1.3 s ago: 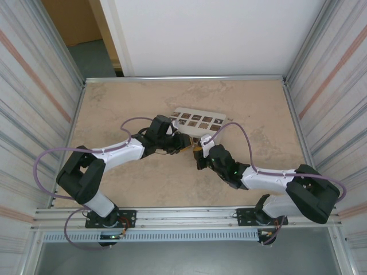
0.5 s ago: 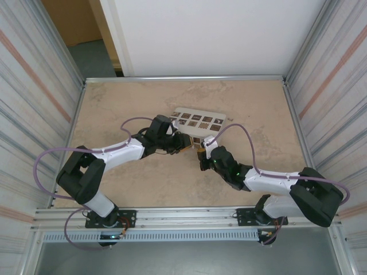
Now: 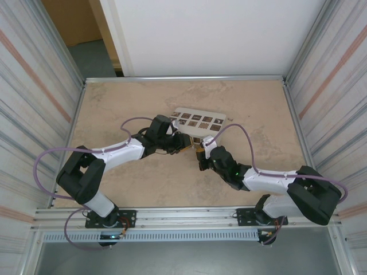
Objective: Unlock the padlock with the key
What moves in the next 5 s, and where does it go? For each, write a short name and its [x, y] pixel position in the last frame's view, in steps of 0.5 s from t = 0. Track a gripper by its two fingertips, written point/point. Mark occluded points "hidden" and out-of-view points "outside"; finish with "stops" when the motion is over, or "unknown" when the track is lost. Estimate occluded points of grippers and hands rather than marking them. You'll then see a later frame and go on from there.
beige box with picture squares: [197, 127] [196, 126] [196, 126] [196, 126] [195, 125] [194, 123] [193, 123] [192, 123] [191, 123] [190, 122] [188, 121]
small blue padlock: [190, 144] [190, 143] [190, 143] [190, 142] [190, 140] [189, 138] [188, 137] stops
small metal key: [195, 147] [195, 147] [194, 146] [194, 146] [193, 143] [192, 141] [192, 141] [191, 141] [191, 141] [190, 140] [190, 138]
robot's left gripper: [190, 146]/[192, 145] [190, 146]/[192, 145] [190, 146]/[193, 145] [190, 145]/[193, 144] [190, 143]/[192, 141] [189, 141]/[192, 140] [188, 140]/[191, 138] [188, 140]/[191, 139] [188, 141]/[190, 139] [188, 141]/[190, 139] [188, 137]/[190, 135]
robot's right gripper: [198, 150]/[198, 150] [196, 149]/[197, 149] [196, 149]/[196, 149] [196, 147]/[196, 147] [195, 144]/[196, 144] [195, 143]/[195, 143] [193, 141]/[193, 141] [193, 141]/[193, 141] [192, 141]/[192, 141] [192, 141]/[192, 141] [190, 136]/[191, 136]

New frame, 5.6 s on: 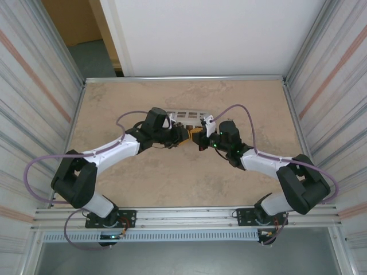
beige box with picture squares: [183, 121] [180, 123] [175, 129] stops
small blue padlock: [187, 136] [185, 143] [179, 148] stops
small metal key: [192, 136] [189, 143] [185, 149] stops
robot's left gripper: [189, 140]/[191, 138] [187, 147]/[190, 146] [174, 149]/[180, 145] [163, 155]/[168, 149] [163, 155]/[167, 148] [168, 158]/[171, 151] [173, 154]/[175, 148] [179, 151]/[180, 146] stops
robot's right gripper: [190, 132]/[190, 132] [186, 141]/[186, 141] [185, 148]/[185, 148] [185, 150]/[185, 150] [185, 151]/[185, 151] [184, 151]/[184, 151] [184, 151]/[184, 151] [183, 151]/[184, 151] [184, 151]/[184, 151] [184, 151]/[184, 151] [181, 149]/[182, 149]

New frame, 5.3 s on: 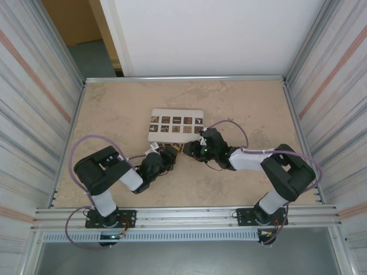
small blue padlock: [178, 149] [174, 148] [172, 151] [171, 153] [171, 154] [171, 154] [171, 154] hidden hidden hidden hidden
small metal key: [182, 150] [177, 151] [175, 156] [174, 157] hidden hidden hidden hidden hidden hidden hidden
robot's left gripper: [179, 150]/[179, 149] [172, 149]/[173, 148] [170, 153]/[170, 152] stops
robot's right gripper: [182, 149]/[187, 152] [188, 151]/[199, 148] [186, 167]/[194, 151] [179, 165]/[183, 154] [172, 160]/[176, 152] [176, 157]/[178, 153] stops

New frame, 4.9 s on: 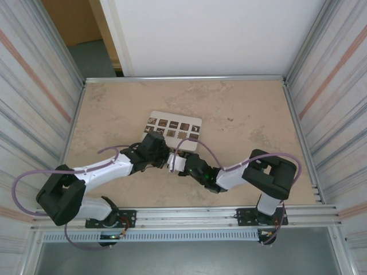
beige box with picture squares: [171, 134] [173, 133] [175, 131] [177, 133] [178, 133] [182, 133] stops
small blue padlock: hidden hidden [180, 151] [186, 154] [189, 153] [192, 150] [195, 151] [195, 152] [192, 154] stops
small metal key: hidden hidden [183, 154] [189, 157] [193, 156] [197, 153] [200, 154] [200, 155] [194, 158] [190, 160] [190, 160]
robot's left gripper: [171, 154]/[172, 153] [175, 151]/[176, 150] [179, 153]/[180, 152] [184, 157]/[185, 156] [184, 163]/[188, 156] [170, 151]/[180, 144] [158, 139]/[172, 135] [143, 138]/[157, 134] [138, 139]/[154, 135] [132, 136]/[151, 131] [133, 141]/[148, 133]
robot's right gripper: [175, 154]/[175, 154] [179, 152]/[179, 152] [183, 155]/[183, 155] [188, 159]/[188, 159] [192, 156]/[192, 156] [196, 153]/[196, 153] [200, 156]/[200, 156] [199, 158]/[199, 158] [198, 159]/[202, 160] [199, 150]/[212, 153] [199, 148]/[212, 151]

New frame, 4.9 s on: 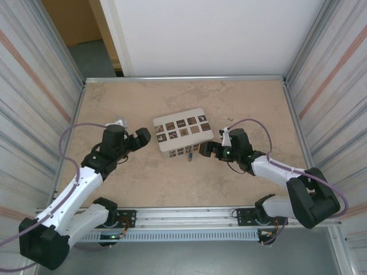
small blue padlock: [190, 155] [190, 155] [190, 154] [191, 152] [193, 149] stops
small metal key: [190, 160] [190, 160] [190, 160] [189, 158] [190, 154] stops
robot's left gripper: [132, 141]/[148, 133] [144, 143]/[158, 137] [156, 140]/[163, 136] [162, 141]/[166, 139] [164, 146]/[169, 144] [159, 142]/[167, 140] [171, 138]/[177, 136] [177, 140]/[182, 139] stops
robot's right gripper: [199, 148]/[212, 151] [197, 145]/[210, 148] [194, 142]/[207, 145] [195, 138]/[207, 141] [196, 132]/[208, 134] [203, 140]/[215, 141] [202, 144]/[211, 145] [195, 147]/[203, 147] [193, 144]/[200, 144] [190, 144]/[196, 143] [190, 145]/[194, 145]

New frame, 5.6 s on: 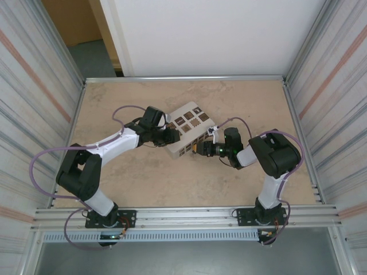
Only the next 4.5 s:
small blue padlock: [194, 150] [195, 150] [195, 150] [195, 148] [195, 145] [195, 143] [202, 133] [208, 140] [209, 157] [208, 177]
small metal key: [193, 154] [193, 155] [193, 154] [193, 152] [192, 150] [192, 147] [199, 137] [206, 144] [208, 163] [208, 183]
robot's left gripper: [175, 141]/[180, 140] [175, 141]/[180, 140] [175, 141]/[179, 140] [175, 141]/[179, 140] [175, 141]/[179, 140] [176, 140]/[180, 139] [175, 141]/[180, 139] [170, 142]/[177, 140] [156, 143]/[166, 141] [146, 149]/[157, 148]
robot's right gripper: [193, 147]/[195, 146] [196, 146]/[196, 146] [196, 146]/[197, 146] [197, 143]/[197, 143] [197, 140]/[197, 140] [197, 138]/[197, 138] [204, 129]/[204, 129] [210, 131]/[210, 131] [209, 153]/[209, 153] [207, 173]/[207, 173]

